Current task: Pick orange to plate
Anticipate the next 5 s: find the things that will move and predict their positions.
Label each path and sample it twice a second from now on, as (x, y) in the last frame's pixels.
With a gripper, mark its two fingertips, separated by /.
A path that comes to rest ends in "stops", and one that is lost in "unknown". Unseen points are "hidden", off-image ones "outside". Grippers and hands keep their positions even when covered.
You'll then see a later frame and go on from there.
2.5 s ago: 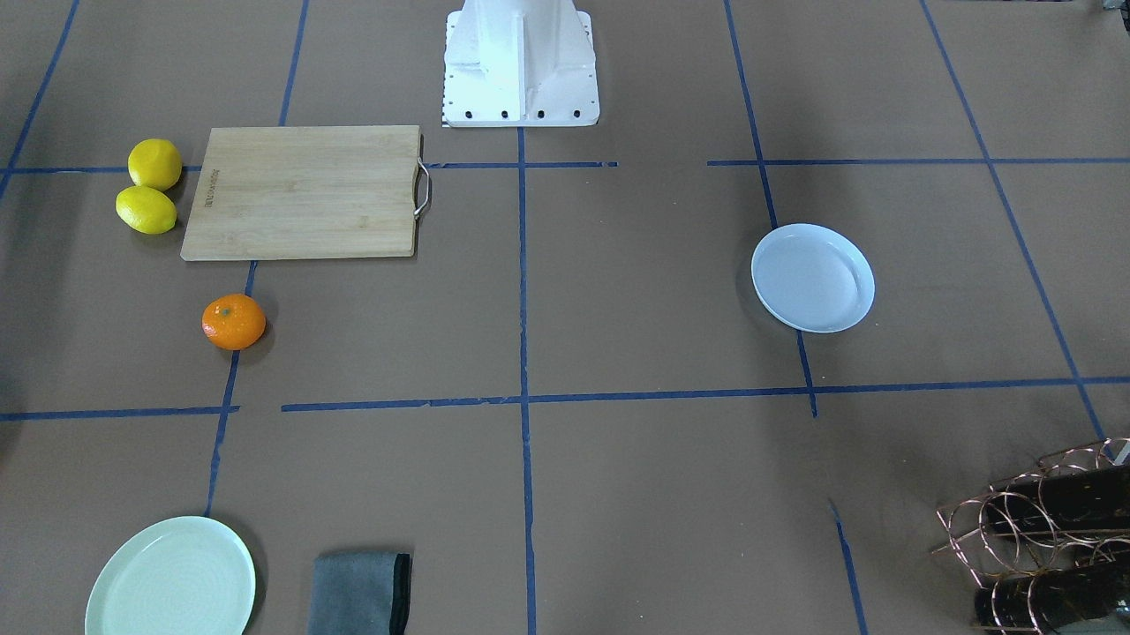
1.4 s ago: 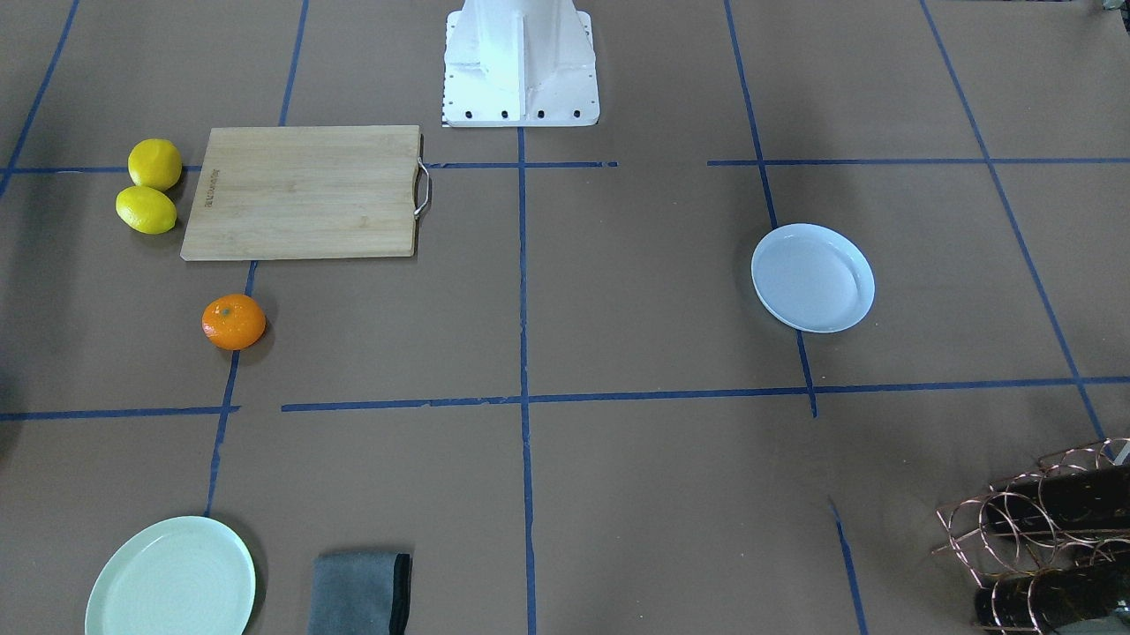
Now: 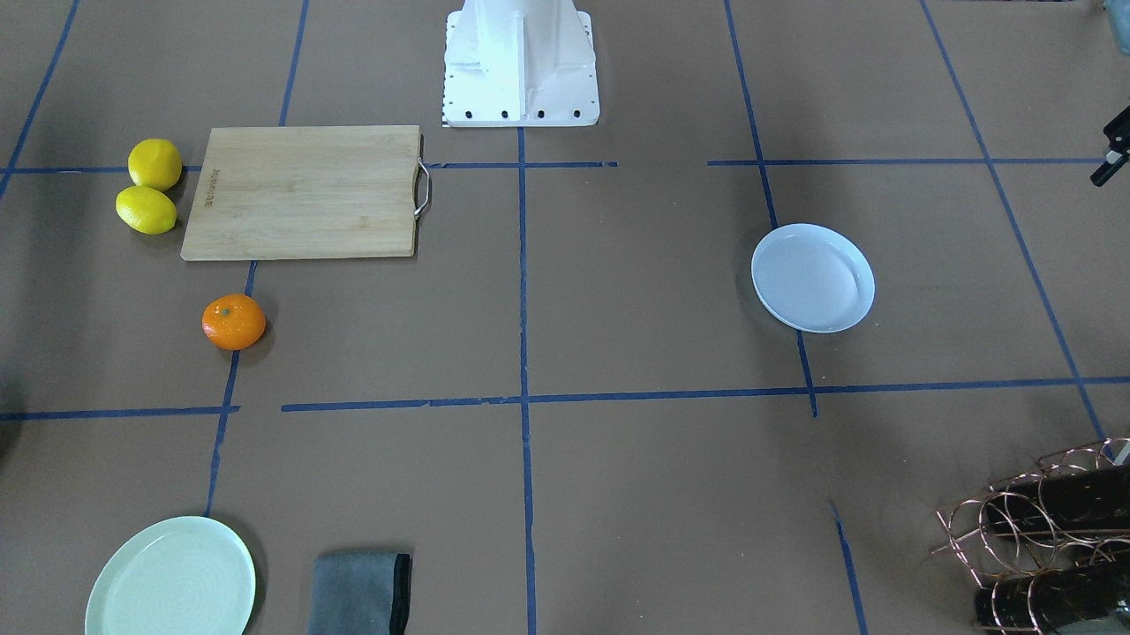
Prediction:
light blue plate: (812, 277) (812, 277) (812, 277) (812, 277) (812, 277) (809, 278) (779, 283) (692, 300) (608, 317) (559, 331) (519, 342)
robot's left gripper: outside/(1096, 188) (1043, 239)/(988, 223) (942, 266)/(910, 262) (888, 285)/(860, 284) (880, 287)/(858, 286) (870, 286)/(850, 285) (853, 284)/(849, 284) (805, 278)/(804, 278) (671, 314)/(669, 314) (592, 338)/(591, 338) (581, 339)/(578, 338)

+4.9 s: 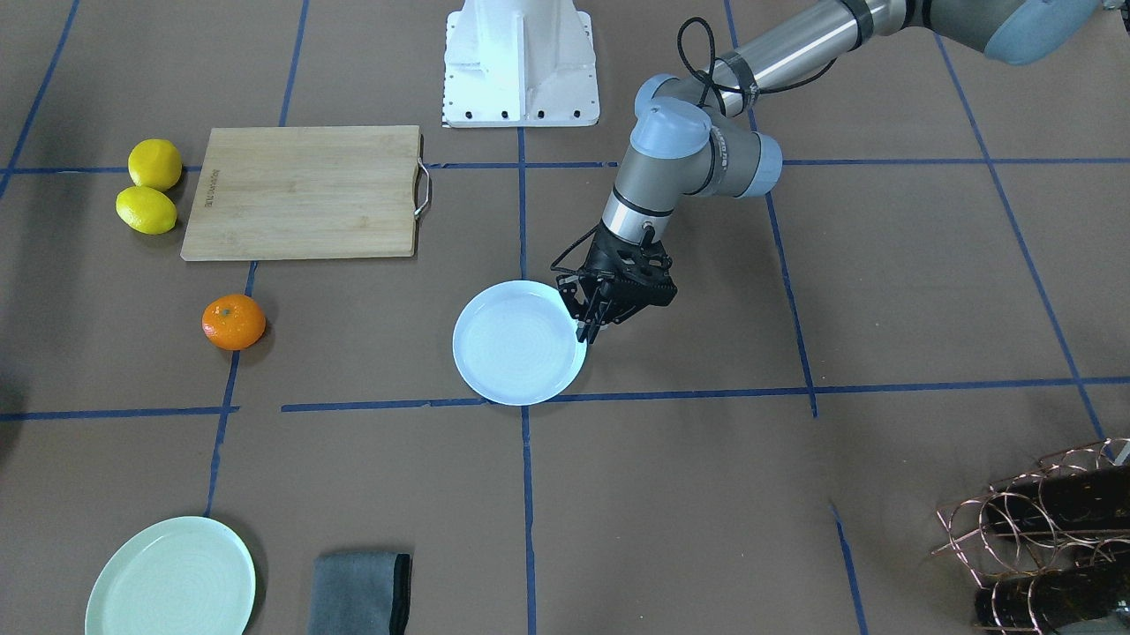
robot's left gripper: (582, 339)/(579, 339) (602, 328)/(556, 321) (714, 293)/(648, 273) (1001, 275)/(928, 253) outside/(1124, 225) outside stops
robot's right gripper: outside outside outside outside (15, 274)/outside (82, 283)/(1, 308) (183, 299)/(107, 315) (245, 302)/(174, 313) (262, 305)/(192, 314) (269, 309)/(201, 318) (277, 322)/(209, 330)

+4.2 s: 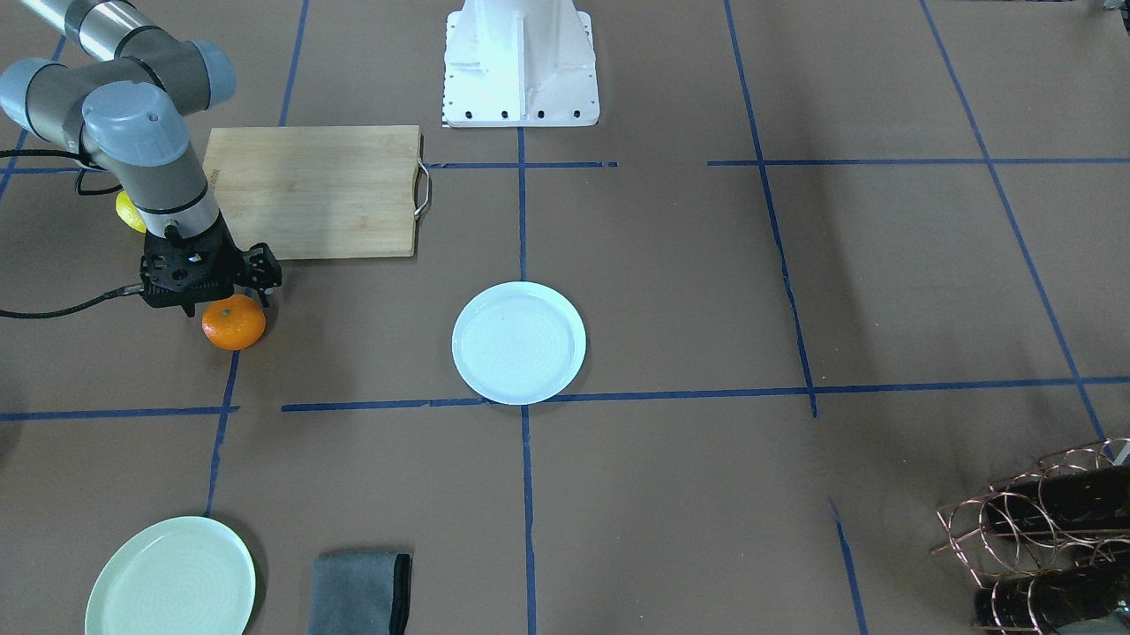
orange: (233, 321) (236, 322) (239, 322) (281, 326) (355, 333) (430, 339) (473, 342) (510, 344) stops
robot's right gripper: (265, 307)/(196, 316) (271, 313)/(203, 322) (276, 326)/(208, 335) (273, 331)/(210, 338) (315, 338)/(255, 344) (446, 349)/(386, 347) (543, 355)/(489, 347) (540, 361)/(487, 351) (541, 357)/(486, 347) (552, 354)/(489, 345) (463, 366)/(389, 370)

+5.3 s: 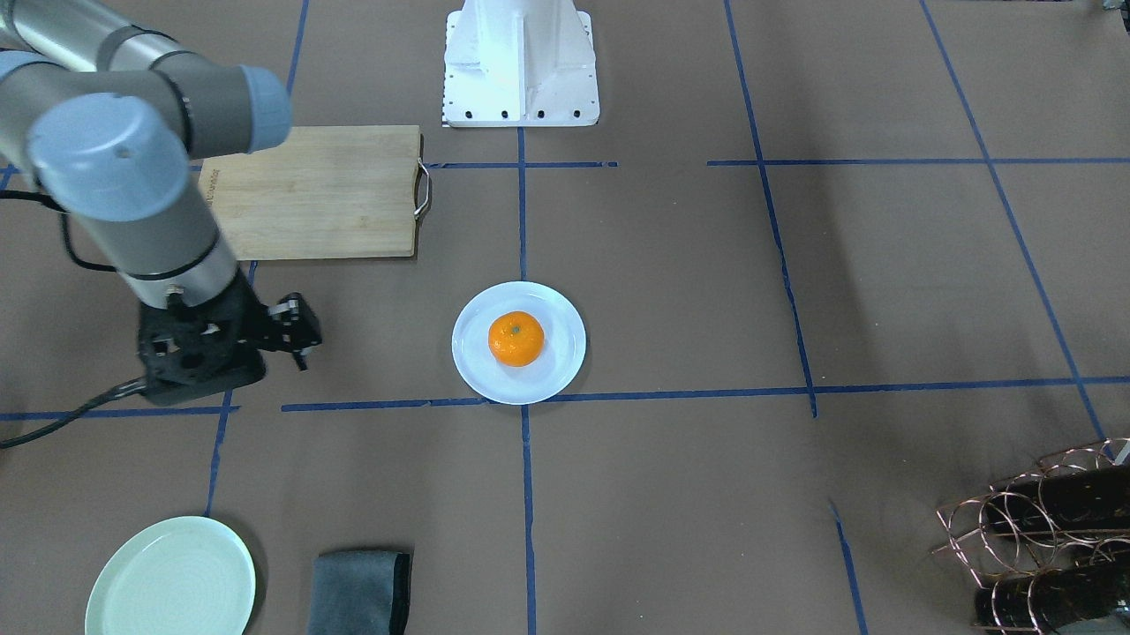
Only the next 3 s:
robot's right gripper: (302, 367)/(217, 388) (0, 343)/outside outside outside stops

